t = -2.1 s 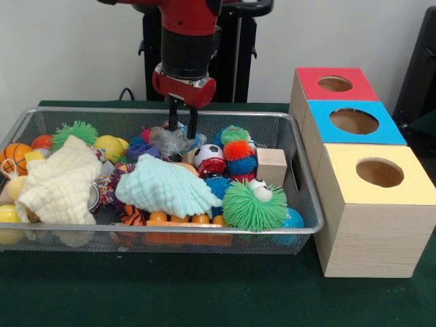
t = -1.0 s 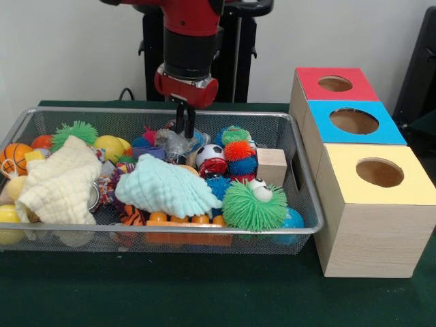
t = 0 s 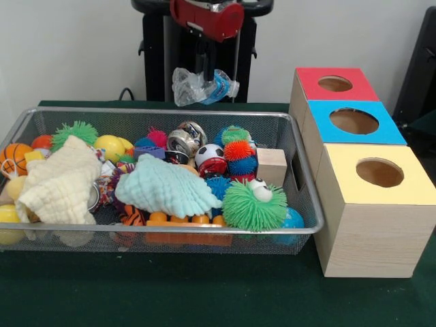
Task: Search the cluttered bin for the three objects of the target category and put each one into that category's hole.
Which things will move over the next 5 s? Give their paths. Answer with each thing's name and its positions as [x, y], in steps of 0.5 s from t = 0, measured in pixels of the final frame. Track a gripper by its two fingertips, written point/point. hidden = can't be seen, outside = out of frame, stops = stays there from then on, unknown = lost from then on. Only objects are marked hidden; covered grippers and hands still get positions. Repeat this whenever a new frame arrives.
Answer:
crushed clear plastic bottle with blue label: [204, 87] [235, 96] [294, 106] [336, 95] [355, 63] [364, 66] [381, 95] [378, 116] [382, 111] [393, 84] [393, 55]
gripper: [200, 77]/[199, 76] [227, 83]/[227, 83] [309, 101]/[309, 100] [330, 84]/[330, 84] [350, 46]/[350, 46] [356, 49]/[356, 49] [376, 82]/[376, 82] [364, 109]/[364, 109] [371, 102]/[371, 102] [388, 65]/[388, 65] [383, 48]/[383, 48]

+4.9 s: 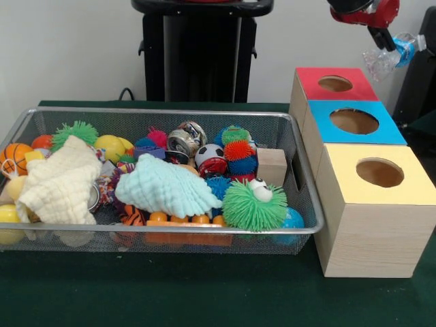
crushed clear plastic bottle with blue label: [393, 55] [394, 55] [399, 58] [399, 70] [394, 84] [386, 87] [373, 89] [366, 94] [365, 98] stops
gripper: [383, 48]/[383, 48] [384, 49]/[384, 49] [388, 51]/[388, 51] [388, 67]/[388, 67] [384, 77]/[383, 77] [374, 82]/[374, 82] [354, 89]/[353, 89] [346, 97]/[346, 97] [344, 102]/[344, 102] [345, 102]/[345, 102] [350, 103]/[350, 103]

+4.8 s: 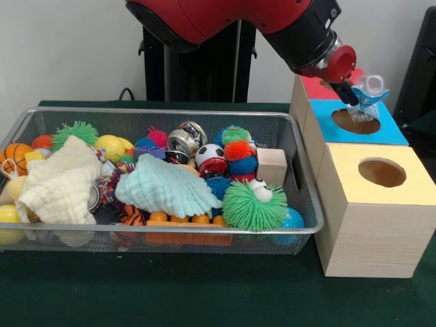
crushed clear plastic bottle with blue label: [367, 98] [370, 97] [370, 98] [368, 99] [351, 125] stops
gripper: [347, 103]/[347, 103] [352, 104]/[352, 104] [354, 106]/[354, 106] [354, 110]/[354, 110] [349, 117]/[349, 117] [347, 123]/[347, 123] [341, 121]/[341, 121] [311, 58]/[311, 58] [278, 60]/[278, 60] [236, 188]/[236, 188] [189, 232]/[189, 232]

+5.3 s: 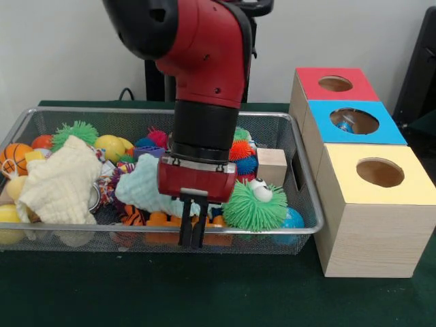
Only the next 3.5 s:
gripper: [188, 246]/[188, 246] [137, 242]/[137, 242] [92, 218]/[92, 218] [93, 214]/[93, 214] [85, 219]/[85, 219] [37, 210]/[37, 210] [26, 203]/[26, 203] [26, 203]/[26, 203]

